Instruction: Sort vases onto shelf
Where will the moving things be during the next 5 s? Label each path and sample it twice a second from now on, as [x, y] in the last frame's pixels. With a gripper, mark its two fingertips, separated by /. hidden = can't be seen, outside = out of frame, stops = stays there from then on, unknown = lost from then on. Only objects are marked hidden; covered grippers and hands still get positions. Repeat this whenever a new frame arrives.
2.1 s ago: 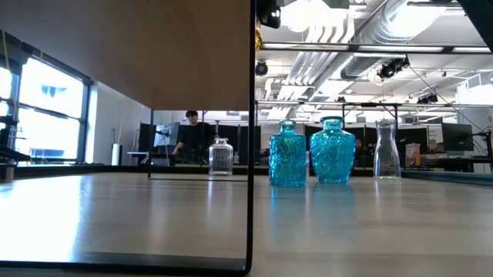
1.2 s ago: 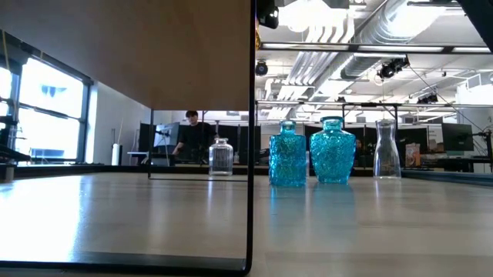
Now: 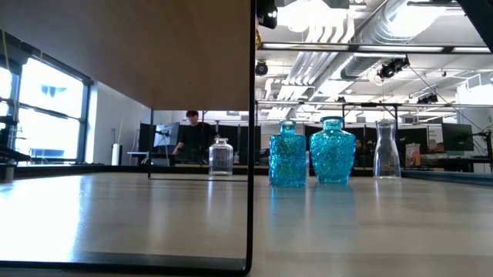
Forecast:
robot's right gripper: [239, 16]/[240, 22] [238, 13]/[240, 25] [238, 6]/[239, 19] [250, 10]/[251, 22] [243, 14]/[244, 26] [241, 18]/[241, 29] [242, 3]/[243, 15] [251, 11]/[252, 21] [259, 22]/[260, 30] [266, 27]/[266, 28] [260, 43]/[260, 43]

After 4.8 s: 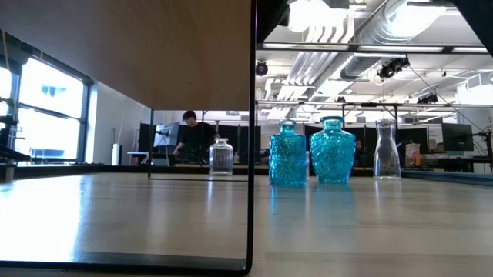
robot's left gripper: outside outside outside [145, 25]/[145, 25] [156, 32]/[156, 31] [160, 28]/[160, 28] outside outside outside outside outside
robot's right gripper: [261, 38]/[261, 39] [257, 42]/[257, 42] [255, 42]/[255, 42] [255, 42]/[255, 42] [254, 43]/[254, 43] [257, 47]/[257, 47] [276, 52]/[276, 52] [292, 77]/[292, 77] [286, 96]/[286, 96] [291, 114]/[291, 114] [285, 118]/[289, 122]

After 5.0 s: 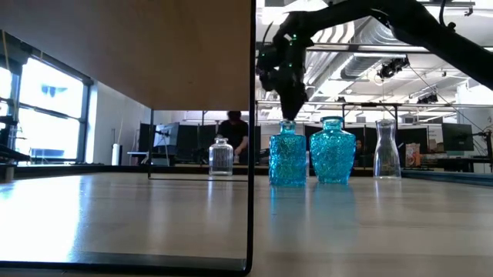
small clear glass vase: [298, 158] [298, 158] [298, 158] [298, 158] [298, 158] [300, 158] [303, 158] [302, 153] [301, 148] [301, 134] [306, 80]
robot's right gripper: [285, 118]/[289, 122] [281, 136]/[288, 137] [289, 140]/[296, 141] [285, 140]/[293, 141] [285, 143]/[292, 144] [298, 153]/[306, 154] [301, 156]/[306, 156] [302, 152]/[303, 152] [304, 150]/[304, 150] [303, 127]/[303, 127] [304, 85]/[304, 85]

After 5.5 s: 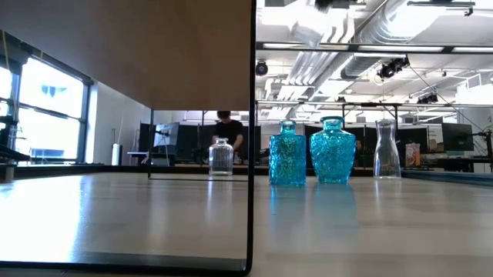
robot's right gripper: [318, 8]/[319, 9] outside outside outside outside outside outside outside outside outside outside

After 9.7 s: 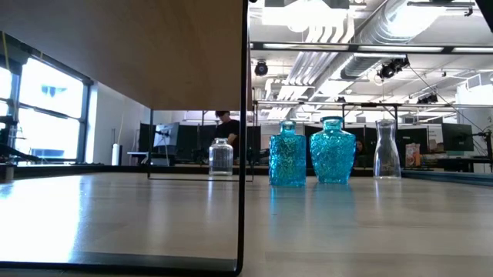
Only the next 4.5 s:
robot's left gripper: outside outside outside outside outside outside outside outside outside [168, 9]/outside

